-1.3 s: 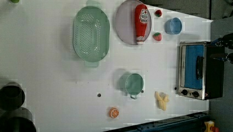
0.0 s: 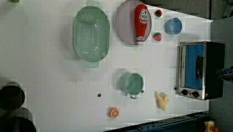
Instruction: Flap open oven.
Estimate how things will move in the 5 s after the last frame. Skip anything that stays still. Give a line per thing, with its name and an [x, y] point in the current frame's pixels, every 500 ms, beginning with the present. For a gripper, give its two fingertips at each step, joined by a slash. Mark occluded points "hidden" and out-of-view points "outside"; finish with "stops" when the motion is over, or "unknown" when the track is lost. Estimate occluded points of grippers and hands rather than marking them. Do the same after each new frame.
blue oven door with black handle: [193, 67] [193, 67] [193, 67] [193, 67] [193, 67] [193, 67] [193, 67] [189, 67] [182, 67] [175, 66] [174, 66]
black robot gripper: [216, 72]/[218, 77] [218, 75]/[219, 78] [215, 72]/[216, 75] [211, 70]/[211, 72] [202, 68]/[202, 70] [199, 68]/[199, 70] [196, 67]/[196, 69] [187, 67]/[187, 68] [171, 67]/[171, 69] [158, 67]/[158, 69] [159, 62]/[159, 64]

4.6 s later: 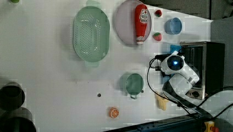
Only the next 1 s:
black robot gripper: [155, 67]/[155, 70] [161, 60]/[161, 63] [191, 58]/[192, 61]

